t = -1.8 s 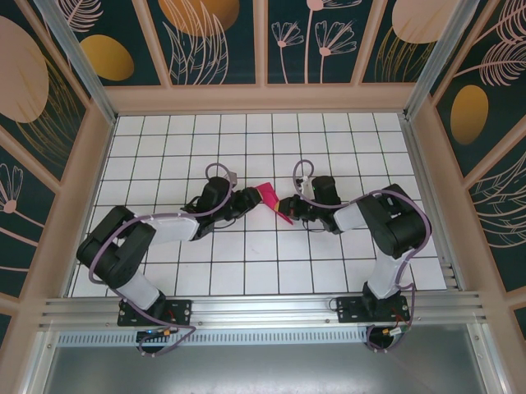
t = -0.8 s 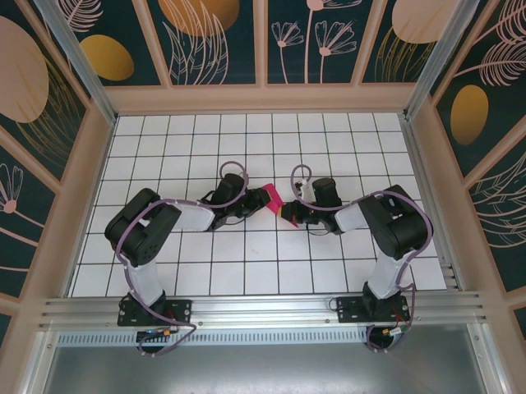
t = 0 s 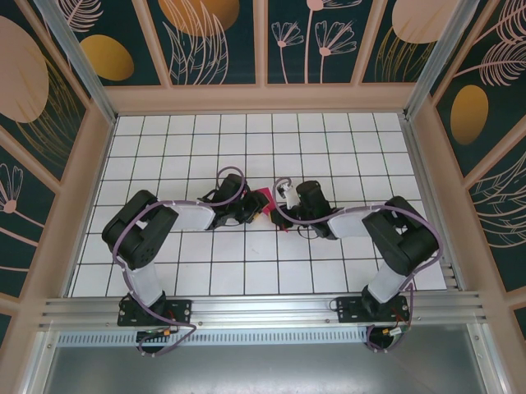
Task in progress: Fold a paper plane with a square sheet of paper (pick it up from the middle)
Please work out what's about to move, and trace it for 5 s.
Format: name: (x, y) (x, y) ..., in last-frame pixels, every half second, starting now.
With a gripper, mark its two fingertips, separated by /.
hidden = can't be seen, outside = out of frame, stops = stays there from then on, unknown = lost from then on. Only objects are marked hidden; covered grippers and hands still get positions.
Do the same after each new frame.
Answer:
robot's left gripper: (260, 211)/(267, 203) (261, 209)/(265, 204) (261, 209)/(264, 206) (262, 207)/(264, 204) (261, 205)/(261, 204) (261, 201)/(261, 200) (260, 201)/(260, 201) (259, 202)/(261, 201) (234, 187)/(245, 174) (236, 201)/(248, 190) (246, 203)/(254, 197)
robot's right gripper: (270, 214)/(270, 214) (271, 214)/(274, 213) (265, 220)/(274, 214) (266, 221)/(275, 214) (269, 211)/(285, 201) (268, 222)/(281, 209) (270, 213)/(278, 203) (270, 209)/(272, 207) (270, 208)/(270, 208) (265, 204)/(265, 204) (266, 210)/(266, 210)

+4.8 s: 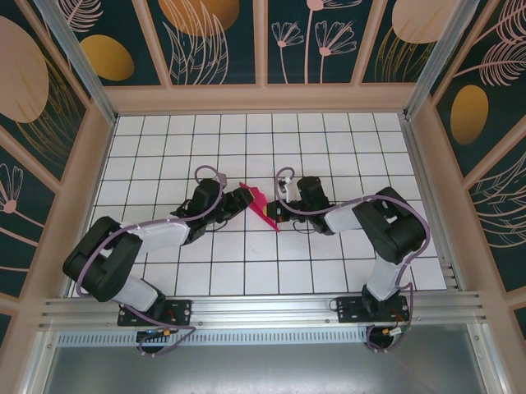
robot's left gripper: (243, 203)/(252, 196) (250, 206)/(257, 201) (256, 207)/(262, 203) (258, 208)/(263, 205) (258, 208)/(263, 205) (258, 208)/(262, 205) (259, 208)/(262, 205) (259, 207)/(262, 205) (260, 202)/(266, 198) (264, 209)/(269, 206) (264, 211)/(268, 209)
robot's right gripper: (265, 209)/(265, 209) (268, 212)/(268, 212) (266, 214)/(266, 214) (266, 214)/(266, 214) (266, 214)/(266, 214) (266, 214)/(268, 215) (271, 216)/(275, 216) stops

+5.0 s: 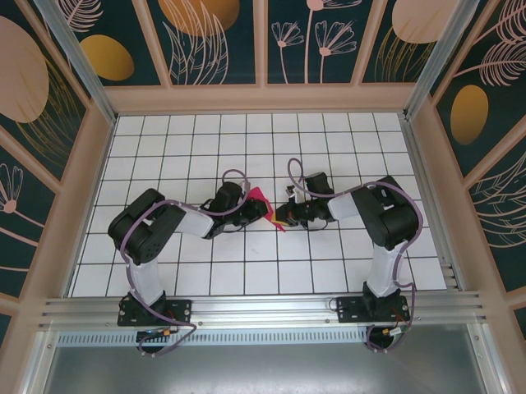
robot's right gripper: (272, 219)/(273, 220) (274, 219)/(275, 220) (276, 221)/(276, 221) (278, 220)/(282, 221) (279, 225)/(280, 225) (280, 225)/(280, 225) (278, 226)/(278, 227) (280, 222)/(282, 223) (273, 226)/(273, 226) (276, 227)/(276, 227) (282, 230)/(283, 230)

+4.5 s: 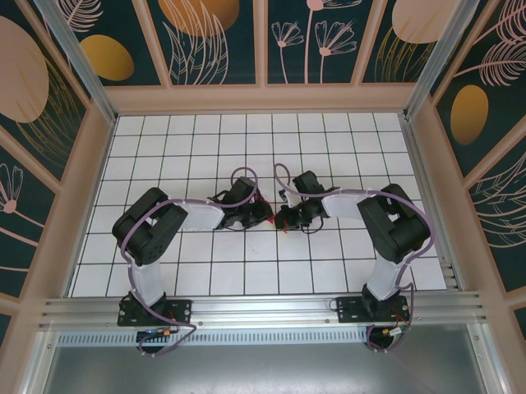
robot's left gripper: (267, 216)/(270, 214) (267, 216)/(270, 214) (267, 216)/(270, 214) (268, 215)/(271, 213) (268, 214)/(271, 212) (276, 217)/(279, 216) (273, 216)/(275, 216) (269, 212)/(271, 211) (248, 199)/(251, 197) (229, 192)/(232, 190) (254, 188)/(256, 187)

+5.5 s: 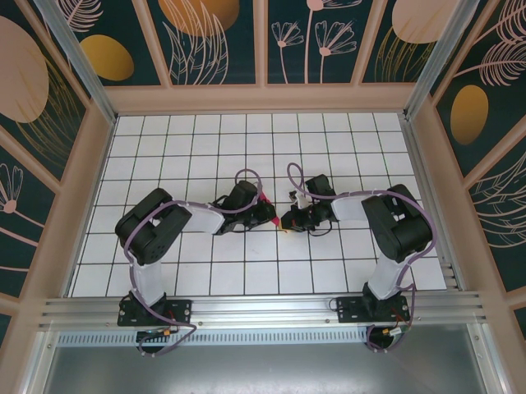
pink paper plane: (261, 205) (261, 205) (261, 205) (262, 205) (263, 205) (264, 204) (264, 204) (261, 197) (287, 191) (282, 204) (279, 205)
robot's left gripper: (273, 215)/(275, 214) (270, 212)/(273, 211) (235, 194)/(240, 191) (227, 188)/(240, 182) (253, 195)/(270, 189) (256, 203)/(270, 200) (253, 209)/(258, 208) (258, 192)/(259, 192) (280, 191)/(280, 191) (270, 205)/(271, 205) (268, 207)/(269, 207)
robot's right gripper: (281, 228)/(281, 228) (281, 228)/(281, 228) (281, 228)/(281, 228) (279, 216)/(286, 219) (300, 192)/(315, 197) (304, 196)/(320, 202) (304, 198)/(320, 203) (308, 192)/(322, 198) (309, 190)/(321, 195) (294, 199)/(305, 203) (281, 202)/(290, 204)

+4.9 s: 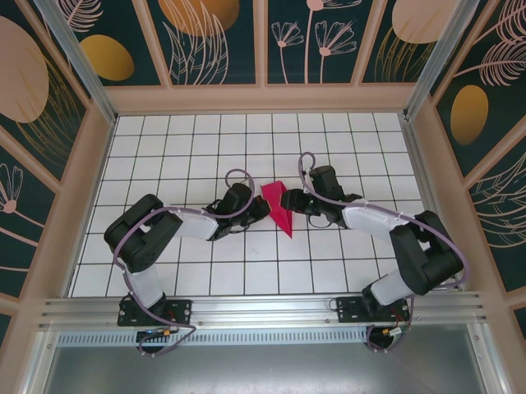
pink paper plane: (279, 205) (278, 205) (278, 206) (279, 209) (280, 209) (284, 203) (288, 201) (284, 189) (272, 170) stops
robot's left gripper: (268, 207)/(269, 207) (266, 209)/(267, 208) (266, 210)/(266, 210) (269, 211)/(269, 210) (270, 211)/(270, 211) (255, 207)/(263, 203) (229, 209)/(250, 199) (221, 211)/(246, 200) (208, 215)/(233, 202) (208, 215)/(233, 203) (199, 193)/(225, 181)
robot's right gripper: (282, 201)/(291, 202) (280, 204)/(290, 205) (278, 210)/(290, 211) (273, 219)/(287, 220) (278, 221)/(288, 222) (290, 215)/(290, 215) (293, 211)/(298, 211) (292, 206)/(294, 206) (275, 178)/(276, 178) (273, 178)/(277, 178) (268, 157)/(286, 158)

